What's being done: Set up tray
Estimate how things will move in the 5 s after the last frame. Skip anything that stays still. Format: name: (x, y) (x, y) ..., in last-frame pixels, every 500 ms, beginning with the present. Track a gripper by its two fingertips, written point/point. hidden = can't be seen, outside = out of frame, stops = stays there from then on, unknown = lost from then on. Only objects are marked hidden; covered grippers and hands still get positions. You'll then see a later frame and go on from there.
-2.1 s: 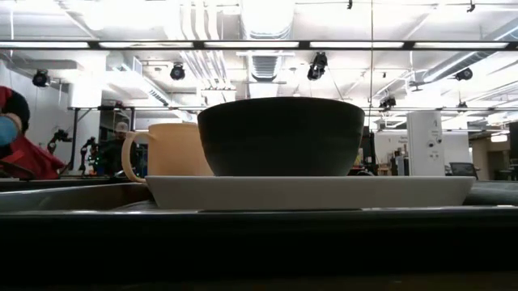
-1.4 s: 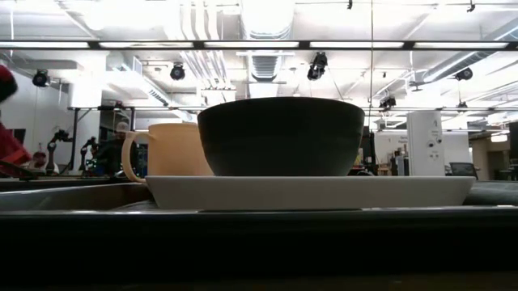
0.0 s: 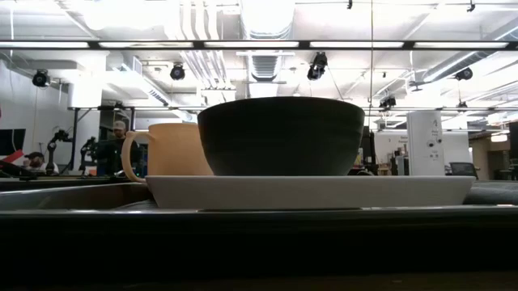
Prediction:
robot's right gripper: outside outside outside outside outside outside outside outside outside outside (410, 17)/(412, 20)

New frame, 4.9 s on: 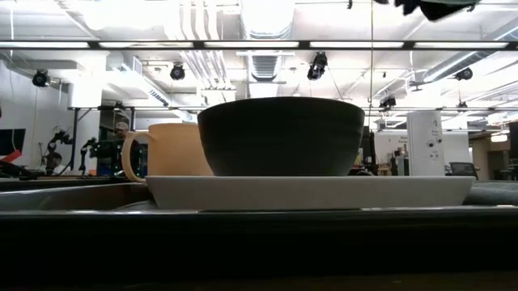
teal utensil: hidden (495, 85) hidden (512, 166) (515, 184) hidden hidden hidden hidden hidden hidden
robot's right gripper: (404, 7)/(406, 10) (451, 92)/(455, 95) (507, 168)/(511, 170) (496, 178)/(500, 180) (481, 177)/(500, 186) (450, 154)/(462, 162) (367, 60)/(367, 60) (397, 13)/(397, 13) outside outside outside

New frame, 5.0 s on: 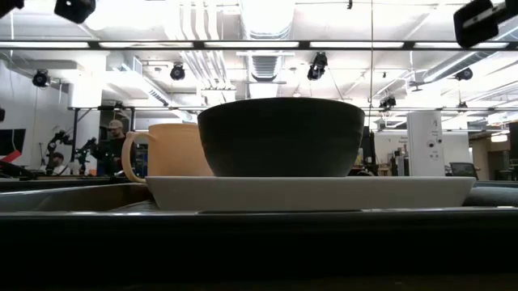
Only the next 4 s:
robot's left gripper: outside outside outside (112, 50)/(86, 27) (112, 52)/(87, 28) (112, 59)/(87, 35) (113, 67)/(88, 43) (113, 78)/(89, 56) (112, 90)/(89, 69)
robot's right gripper: outside outside outside (484, 51)/(484, 51) stops

